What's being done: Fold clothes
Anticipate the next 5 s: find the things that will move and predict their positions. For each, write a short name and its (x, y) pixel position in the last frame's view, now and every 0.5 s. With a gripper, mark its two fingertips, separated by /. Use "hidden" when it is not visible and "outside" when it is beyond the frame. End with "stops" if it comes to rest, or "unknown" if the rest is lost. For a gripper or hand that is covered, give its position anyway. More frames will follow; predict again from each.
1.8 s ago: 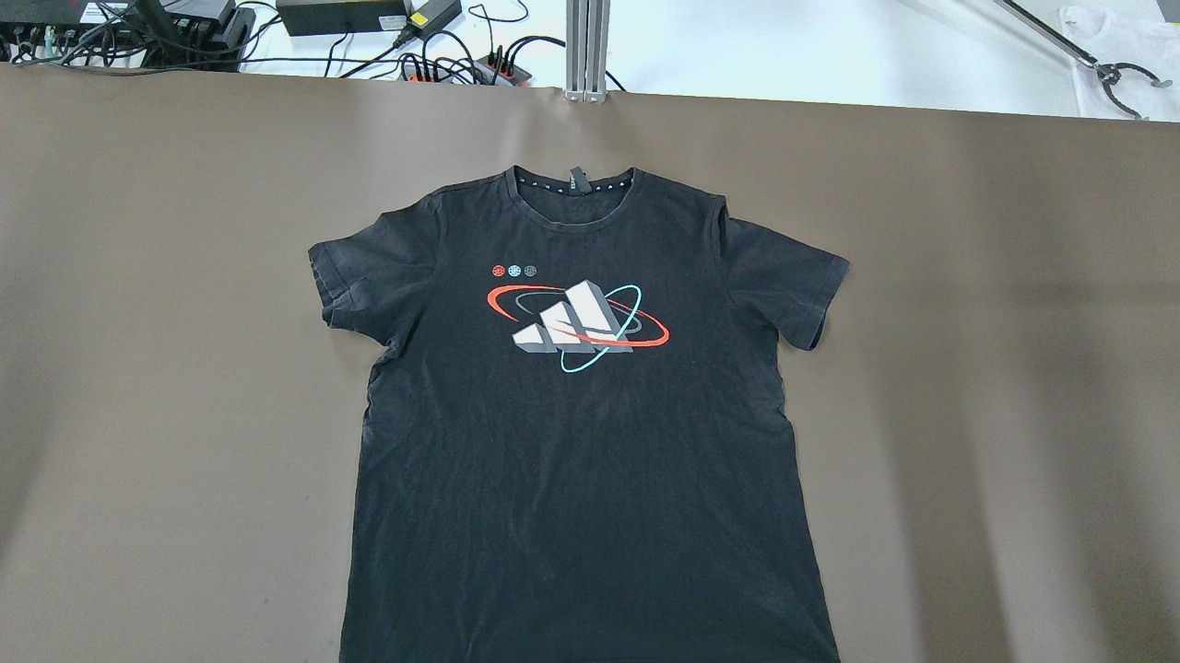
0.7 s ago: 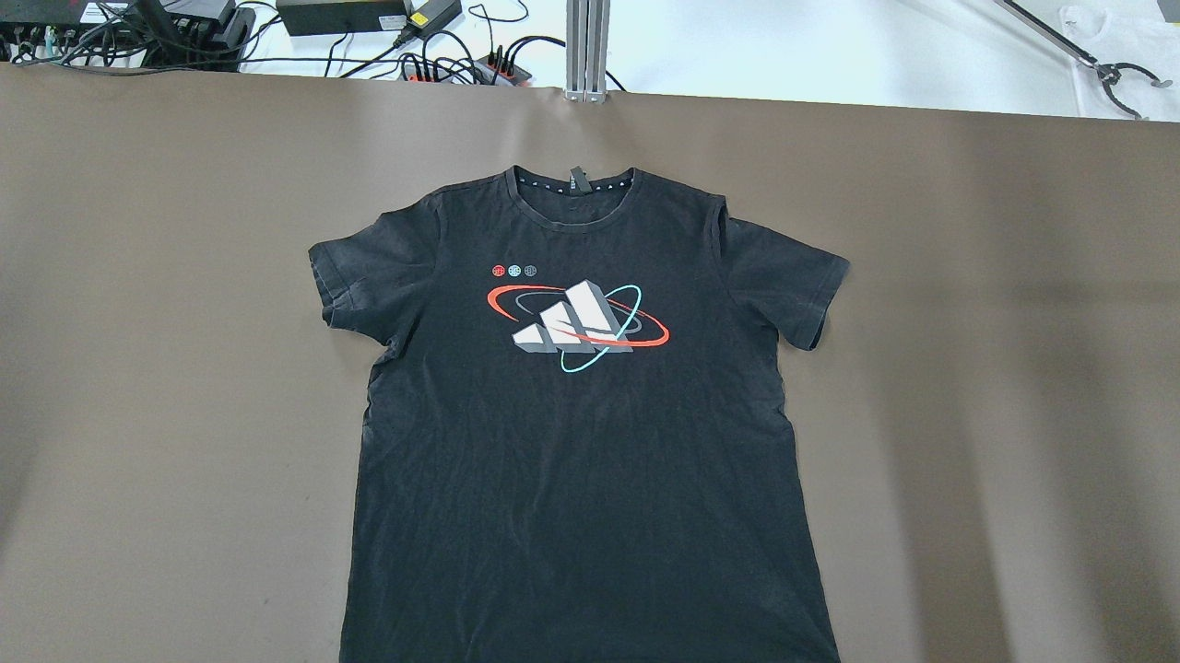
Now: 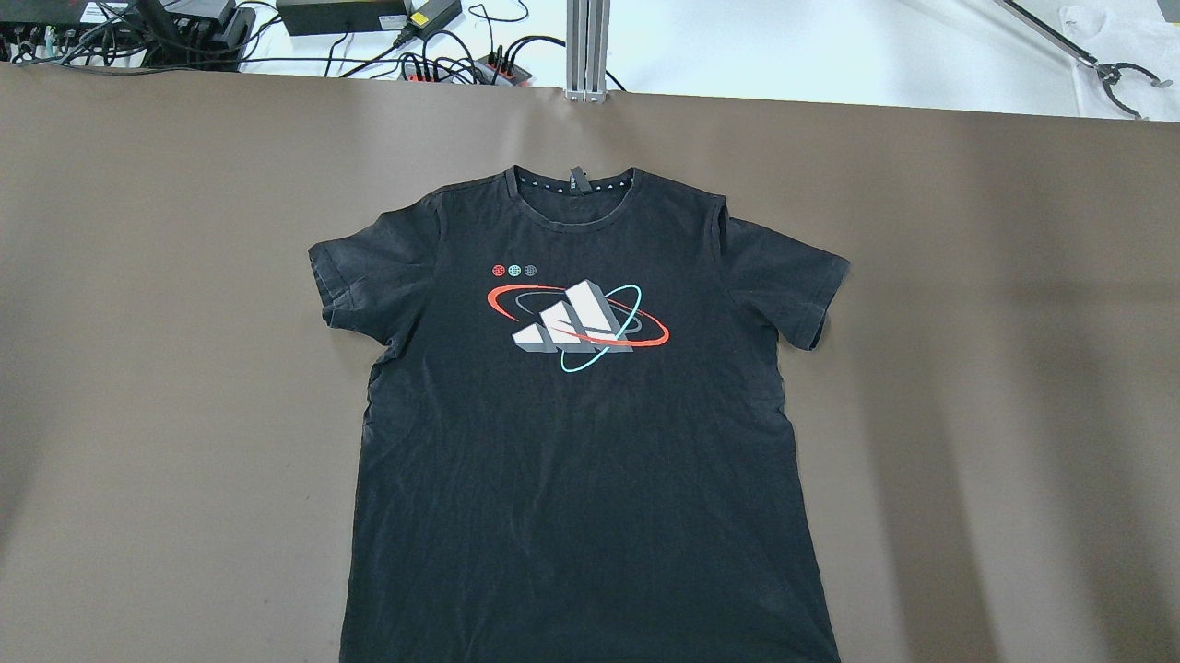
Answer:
robot's right gripper: outside (983, 250)/(1038, 248) (893, 270)/(942, 272) (863, 262)/(909, 265) (837, 262)/(877, 264) (833, 261)/(861, 262) (836, 254)/(836, 254) (800, 294)/(801, 294) (739, 255)/(739, 255) (695, 261)/(695, 261) (685, 269)/(686, 269)

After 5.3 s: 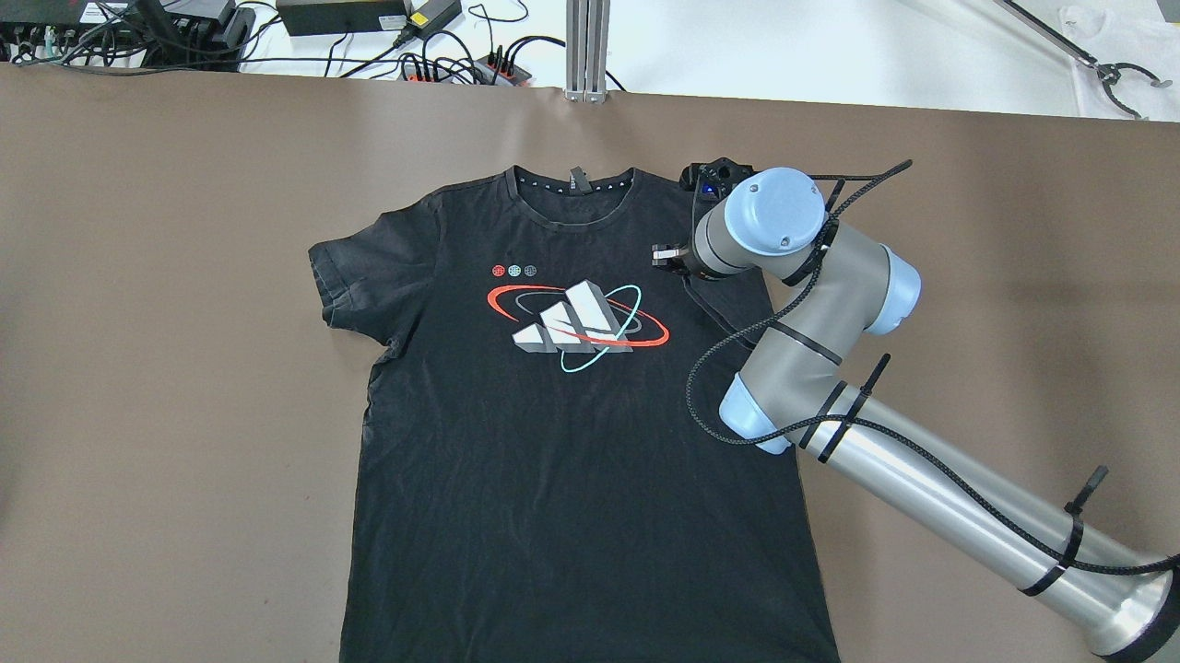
robot's left gripper: outside outside (60, 191)/(122, 219) (246, 230)/(292, 245) (298, 244)/(326, 251) (312, 252)/(322, 255) (314, 247)/(315, 247) (333, 266)/(333, 266) (474, 255)/(474, 255) (503, 266)/(504, 266) (495, 273)/(521, 272)
robot's right gripper: (683, 267)/(684, 267) (684, 270)/(687, 270) (660, 270)/(718, 271) (663, 275)/(723, 278) (662, 276)/(722, 279) (661, 275)/(721, 278) (663, 276)/(722, 278) (670, 280)/(730, 283) (677, 288)/(736, 291) (678, 289)/(737, 292) (663, 288)/(722, 298)

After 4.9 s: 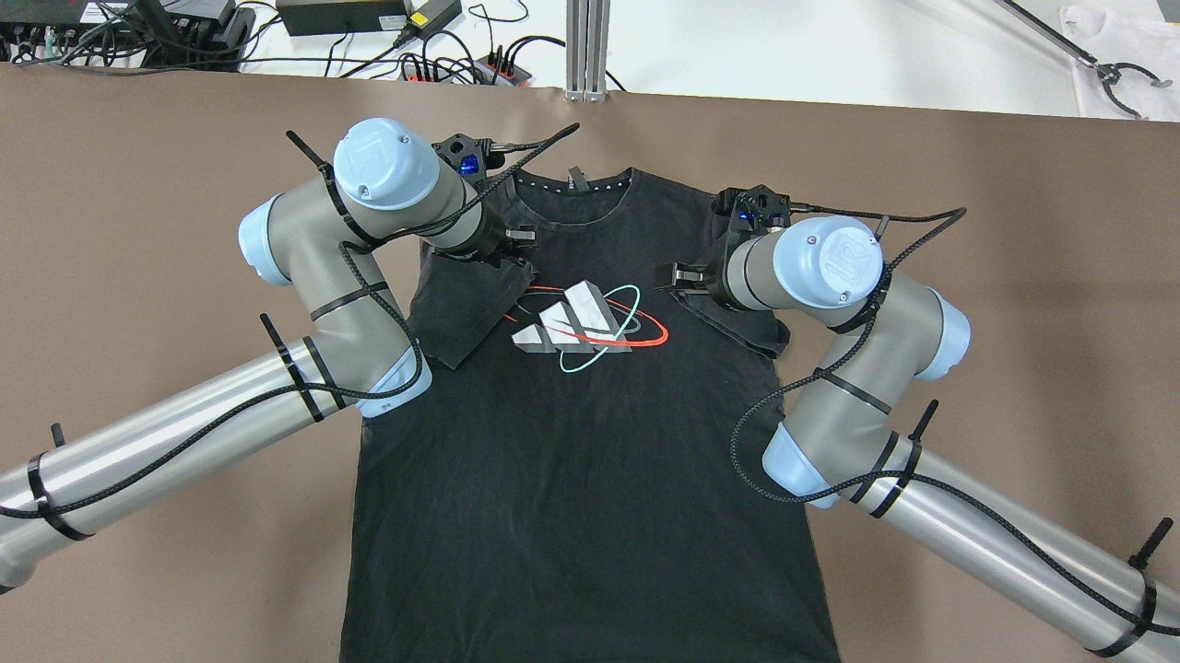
robot's left gripper: (503, 264)/(521, 263) (430, 368)/(491, 364) (391, 478)/(456, 466) (397, 493)/(463, 480) (401, 494)/(467, 480) (400, 494)/(465, 480) (394, 494)/(460, 479) (352, 572)/(418, 552) outside outside outside
robot's right gripper: (669, 283)/(728, 289) (670, 369)/(727, 394) (720, 519)/(784, 553) (787, 624)/(850, 657) outside outside outside outside outside stops

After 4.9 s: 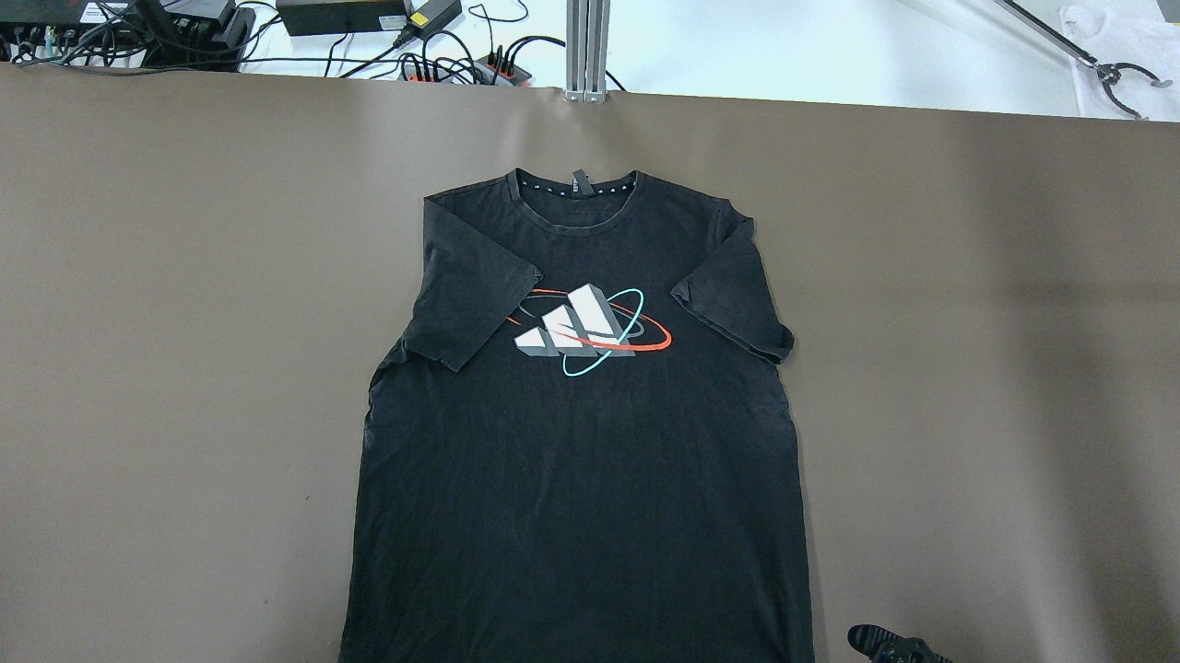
black t-shirt: (583, 431) (578, 435) (570, 441) (575, 431) (588, 390) (596, 348) (596, 328) (600, 310) (605, 293) stops
robot's left gripper: outside outside outside (362, 561)/(363, 561) (354, 410)/(355, 410) (330, 319)/(330, 319) (361, 261)/(361, 261) (395, 215)/(396, 215) (405, 213)/(405, 212) (391, 208)/(403, 203) (383, 203)/(405, 192)
robot's right gripper: outside outside outside (803, 642)/(805, 643) (838, 462)/(839, 462) (865, 342)/(866, 342) (846, 272)/(847, 273) (817, 229)/(818, 230) (823, 213)/(824, 214) (795, 185)/(804, 191) (787, 179)/(821, 213)

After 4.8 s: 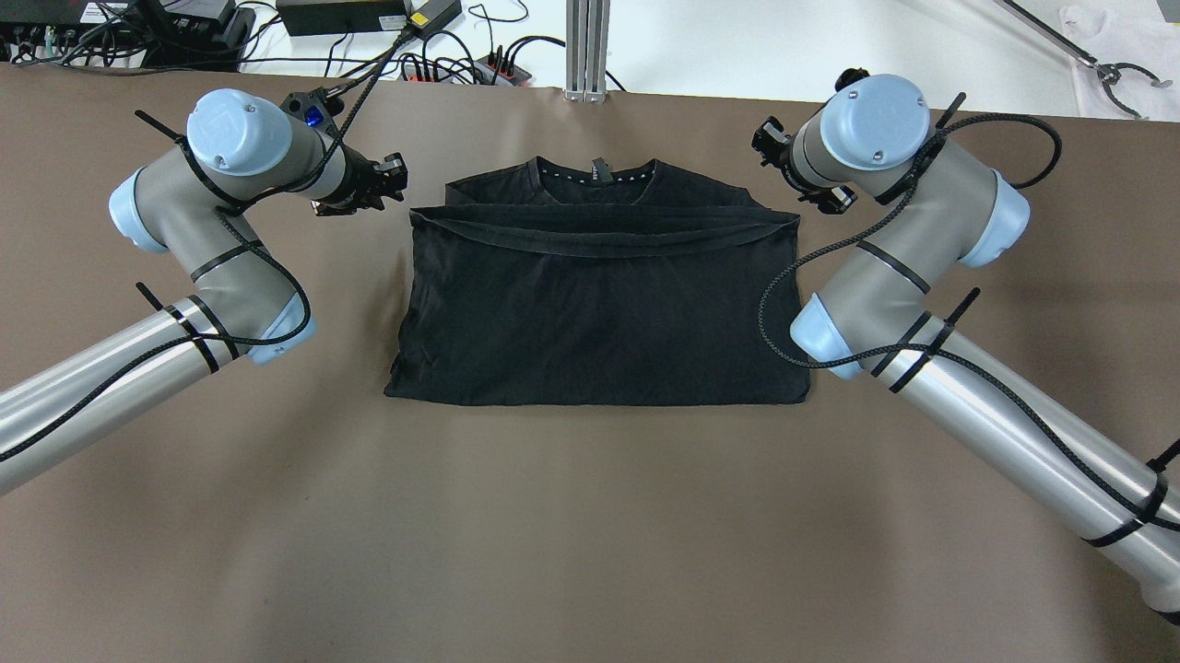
black t-shirt: (601, 291) (601, 291) (601, 291) (603, 292) (606, 296) (622, 371) (639, 465) stops
robot's left gripper: (385, 204)/(402, 196) (379, 202)/(408, 188) (379, 200)/(408, 185) (376, 196)/(405, 182) (377, 196)/(406, 182) (379, 195)/(408, 181) (393, 185)/(422, 170) (384, 249)/(416, 231) (384, 378)/(420, 359) (392, 429)/(420, 416) (407, 431)/(433, 420)
robot's right gripper: (770, 159)/(804, 190) (800, 256)/(836, 288) (785, 370)/(820, 400) (787, 397)/(813, 418) (798, 404)/(798, 405) (772, 525)/(773, 525) outside outside (723, 546)/(797, 591) (725, 536)/(798, 580) (726, 536)/(798, 580)

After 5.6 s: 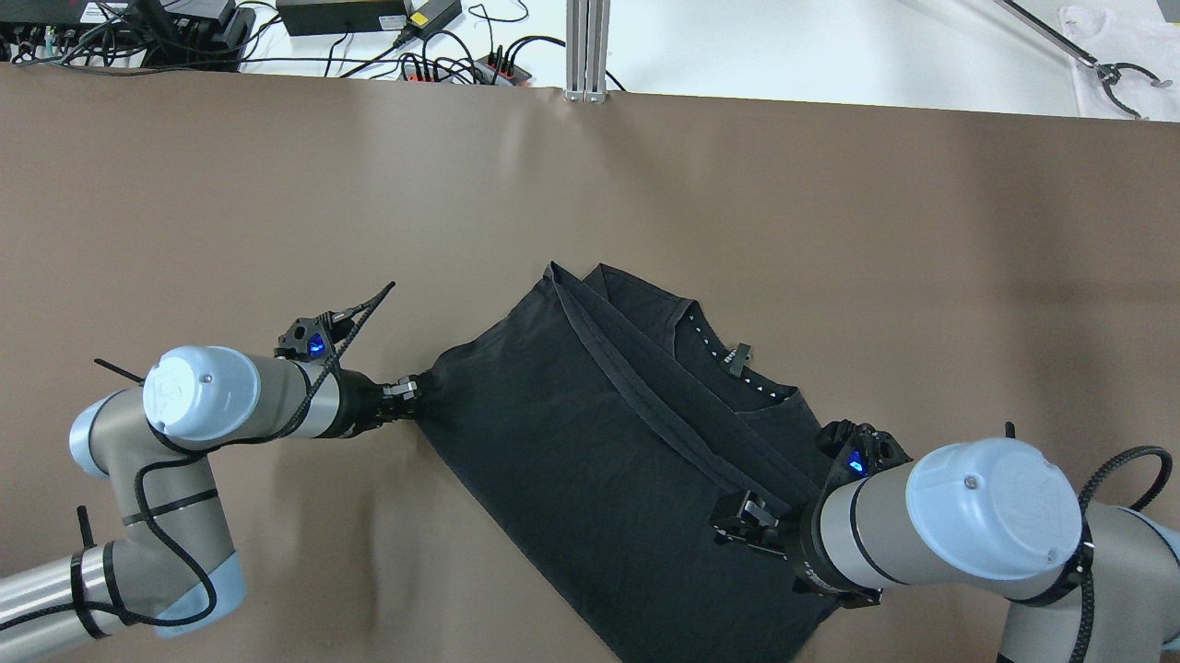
black t-shirt: (642, 464) (605, 429) (579, 383) (577, 364) (575, 354) (575, 354) (575, 354) (575, 354) (575, 354) (580, 357) (603, 372)
robot's left gripper: (416, 411)/(418, 410) (402, 319)/(403, 318) (477, 182)/(478, 182) (522, 147)/(524, 146) (492, 155)/(528, 134) (422, 187)/(474, 157) (413, 188)/(465, 156) (422, 190)/(474, 158) (420, 193)/(473, 160) (409, 198)/(461, 166) (407, 202)/(459, 170)
robot's right gripper: (725, 536)/(798, 580) (725, 532)/(798, 576) (727, 509)/(798, 553) (725, 491)/(795, 535) (701, 471)/(770, 507) (669, 505)/(715, 497) (640, 503)/(670, 492) (631, 508)/(659, 497) (628, 528)/(652, 518) (647, 524)/(648, 524) (723, 568)/(723, 567)

